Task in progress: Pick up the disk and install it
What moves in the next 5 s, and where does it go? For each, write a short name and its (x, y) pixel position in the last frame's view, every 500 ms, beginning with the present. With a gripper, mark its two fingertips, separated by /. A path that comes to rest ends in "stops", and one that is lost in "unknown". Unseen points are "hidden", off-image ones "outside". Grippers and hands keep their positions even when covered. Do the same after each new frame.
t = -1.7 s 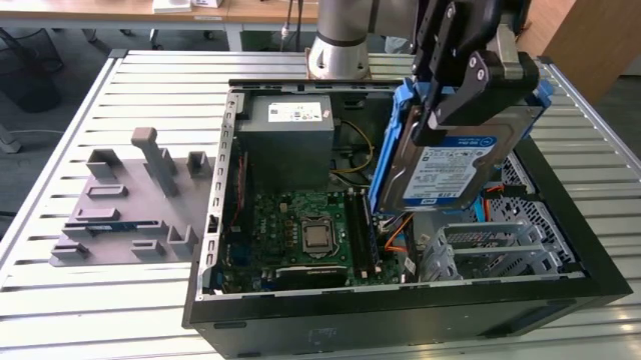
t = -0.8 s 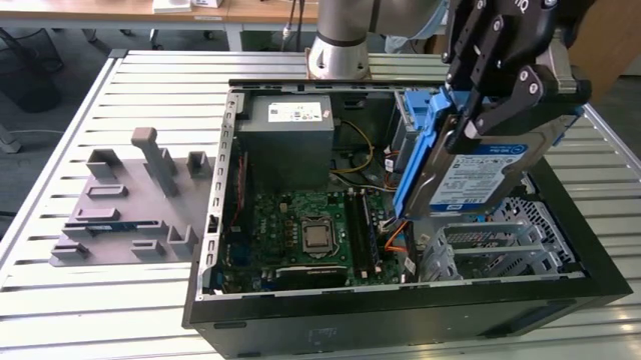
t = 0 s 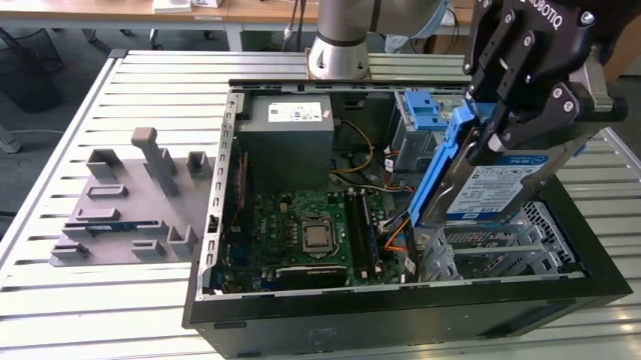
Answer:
hard disk in blue caddy: (495, 168) (503, 172) (511, 173) (518, 174) (521, 176) (524, 179) (527, 182) (529, 184) (531, 187) (532, 190) (532, 193)
gripper: (465, 135)/(476, 159) (477, 139)/(489, 163) (484, 141)/(496, 165) (491, 142)/(503, 166) (494, 144)/(506, 168) (499, 146)/(511, 169) (502, 149)/(515, 172) (503, 152)/(515, 176) (505, 155)/(518, 179) (506, 160)/(519, 184) (508, 162)/(520, 186)

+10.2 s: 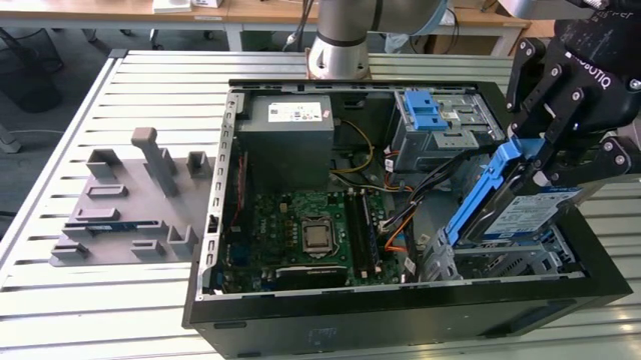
hard disk in blue caddy: (532, 196) (532, 196) (532, 196) (532, 196) (531, 198) (530, 199) (529, 200) (511, 219) (481, 251) (475, 257) (475, 257)
gripper: (506, 164)/(519, 188) (506, 164)/(519, 188) (506, 164)/(519, 188) (506, 165)/(519, 189) (505, 166)/(517, 190) (504, 167)/(517, 191) (504, 168)/(516, 192) (504, 168)/(516, 192) (501, 167)/(516, 197) (496, 173)/(511, 203) (497, 183)/(505, 198)

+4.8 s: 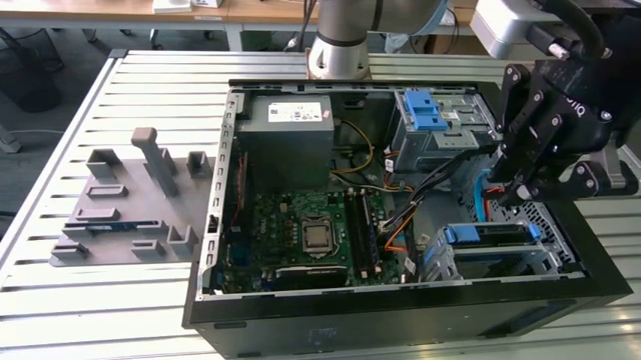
gripper: (495, 177)/(508, 203) (499, 188)/(502, 193) (500, 191)/(500, 191) (500, 192)/(500, 192) (499, 193)/(499, 193) (497, 190)/(500, 196) (496, 187)/(502, 200) (497, 190)/(500, 196) (499, 193)/(499, 193) (498, 191)/(500, 195) (496, 187)/(502, 199)

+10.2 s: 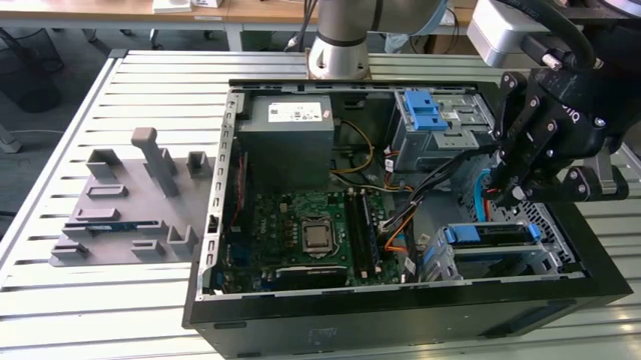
gripper: (494, 184)/(503, 203) (496, 189)/(501, 199) (498, 193)/(498, 194) (498, 193)/(498, 194) (498, 193)/(498, 194) (498, 193)/(498, 194) (505, 194)/(505, 194) (511, 192)/(512, 192) (519, 190)/(519, 190) stops

